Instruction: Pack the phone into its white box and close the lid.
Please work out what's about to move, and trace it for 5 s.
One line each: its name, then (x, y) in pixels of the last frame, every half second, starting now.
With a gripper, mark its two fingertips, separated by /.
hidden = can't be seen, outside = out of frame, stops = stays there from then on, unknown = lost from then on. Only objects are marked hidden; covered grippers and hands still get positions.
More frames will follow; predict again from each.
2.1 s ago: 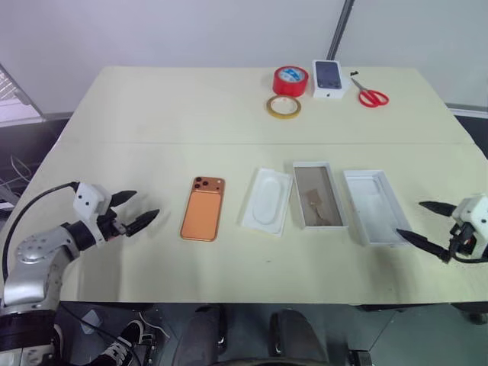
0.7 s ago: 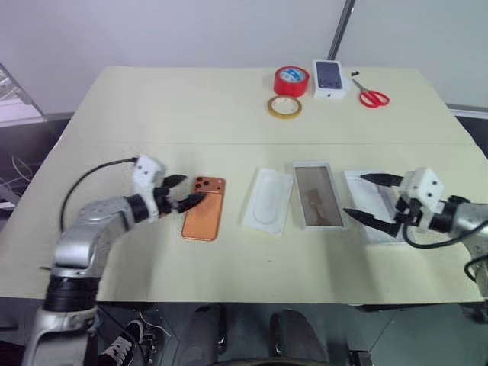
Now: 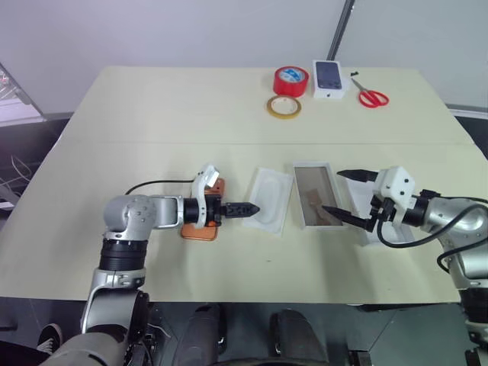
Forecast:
white insert tray: (268, 201) (268, 193) (265, 183) (259, 173) (268, 171) (277, 181) (283, 199) (286, 204) (284, 204) (281, 203) (277, 202)
white box base with brown interior: (319, 196) (323, 196) (327, 197) (324, 199) (297, 204) (287, 206) (287, 206) (287, 206) (284, 206) (281, 205) (277, 204)
left gripper: (254, 210)/(260, 209) (253, 208)/(257, 206) (249, 202)/(251, 200) (244, 194)/(247, 193) (254, 193)/(256, 191) (262, 202)/(264, 201) (267, 216)/(270, 214) (271, 210)/(278, 204) (214, 194)/(229, 194) (184, 197)/(193, 192) (183, 205)/(193, 200)
right gripper: (336, 172)/(321, 206) (332, 180)/(319, 215) (326, 196)/(316, 226) (314, 227)/(312, 235) (289, 226)/(287, 243) (304, 208)/(300, 239) (332, 196)/(325, 223) (313, 188)/(307, 200) (282, 197)/(282, 199) (259, 200)/(259, 201) (227, 204)/(227, 205)

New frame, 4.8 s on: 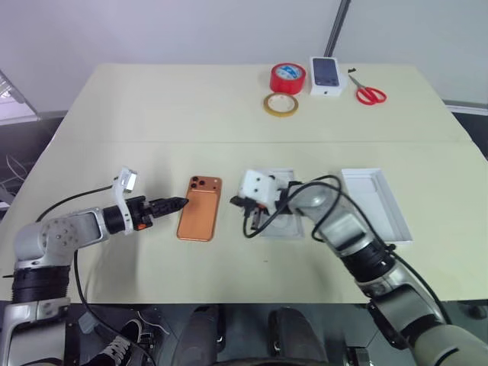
orange phone: (203, 208) (203, 208) (203, 207) (201, 207) (200, 209) (201, 208) (210, 208) (210, 204) (217, 200) (226, 194) (236, 187)
white insert tray: (278, 202) (275, 203) (273, 203) (271, 204) (271, 204) (271, 204) (271, 204) (271, 204) (272, 202) (268, 201) (262, 199)
white box base with brown interior: (278, 204) (275, 204) (273, 205) (271, 205) (271, 205) (271, 205) (271, 205) (271, 205) (272, 204) (268, 203) (262, 201)
left gripper: (181, 204)/(189, 200) (187, 206)/(200, 200) (195, 208)/(213, 201) (197, 209)/(216, 201) (196, 209)/(209, 202) (198, 208)/(203, 205) (203, 209)/(208, 206) (201, 205)/(205, 203) (208, 202)/(212, 199) (217, 197)/(220, 194) (227, 190)/(230, 187)
right gripper: (230, 200)/(230, 201) (224, 207)/(224, 209) (222, 206)/(222, 208) (220, 205)/(220, 208) (219, 206)/(219, 209) (220, 207)/(220, 209) (222, 192)/(216, 216) (244, 190)/(237, 220) (267, 225)/(265, 245) (268, 226)/(265, 249) (264, 217)/(259, 251)

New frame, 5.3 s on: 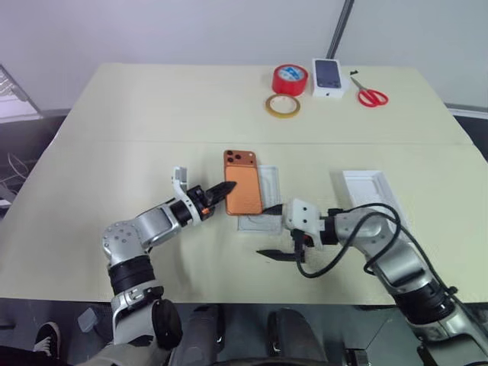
orange phone: (242, 182) (260, 193) (266, 198) (267, 198) (273, 199) (307, 210) (313, 210) (311, 209) stops
white insert tray: (258, 198) (264, 199) (265, 199) (268, 199) (274, 200) (307, 210) (313, 211) (311, 210) stops
white box base with brown interior: (258, 200) (264, 201) (265, 201) (268, 201) (274, 201) (307, 212) (313, 212) (311, 211) stops
left gripper: (233, 185)/(236, 182) (248, 195)/(255, 187) (245, 196)/(256, 183) (240, 193)/(246, 188) (251, 201)/(252, 203) (284, 208)/(285, 209) (289, 209)/(290, 210) (272, 192)/(279, 204) (251, 179)/(263, 204) (237, 191)/(242, 224) (235, 193)/(241, 227)
right gripper: (262, 212)/(255, 252) (302, 190)/(294, 222) (304, 185)/(294, 213) (298, 187)/(292, 204) (294, 196)/(293, 198) (330, 212)/(329, 213) (335, 211)/(335, 213) (355, 191)/(343, 204) (373, 184)/(349, 203) (360, 219)/(342, 223) (352, 225)/(343, 223)

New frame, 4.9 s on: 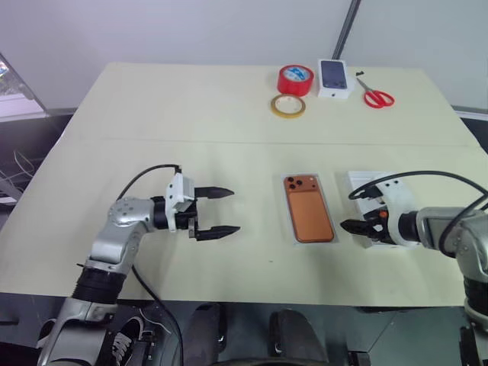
white box lid with orange phone picture: (383, 210) (365, 200) (342, 169) (282, 162) (273, 195) (284, 196) (299, 196) (301, 196) (303, 196) (310, 198) (312, 201)
left gripper: (235, 193)/(240, 227) (235, 190)/(243, 225) (238, 185)/(245, 213) (244, 187)/(246, 192) (256, 194)/(257, 196) (281, 200)/(282, 202) (301, 196)/(302, 198) (279, 182)/(280, 184) (271, 186)/(272, 188) (281, 190)/(282, 192) (283, 193)/(283, 194)
right gripper: (351, 226)/(340, 224) (351, 215)/(348, 213) (327, 180)/(325, 178) (279, 178)/(277, 176) (270, 204)/(267, 201) (298, 197)/(295, 195) (338, 188)/(336, 187) (336, 177)/(335, 179) (323, 181)/(321, 183) (328, 182)/(327, 183) (330, 187)/(330, 188)

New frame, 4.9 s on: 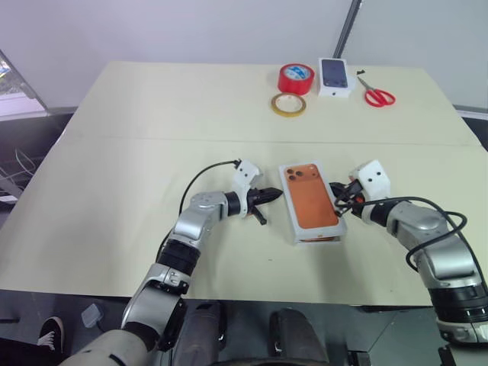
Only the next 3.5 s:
white box lid with orange phone picture: (312, 201) (313, 204) (312, 205) (313, 205) (313, 207) stops
left gripper: (282, 191)/(283, 192) (285, 202)/(286, 204) (285, 205)/(285, 207) (284, 203)/(285, 206) (281, 203)/(281, 204) (279, 199)/(280, 201) (297, 192)/(297, 195) (307, 188)/(308, 191)
right gripper: (329, 183)/(329, 185) (335, 202)/(334, 204) (334, 203)/(333, 205) (335, 204)/(334, 206) (342, 205)/(341, 206) (344, 207)/(343, 209) (325, 217)/(324, 219) (313, 220)/(312, 223)

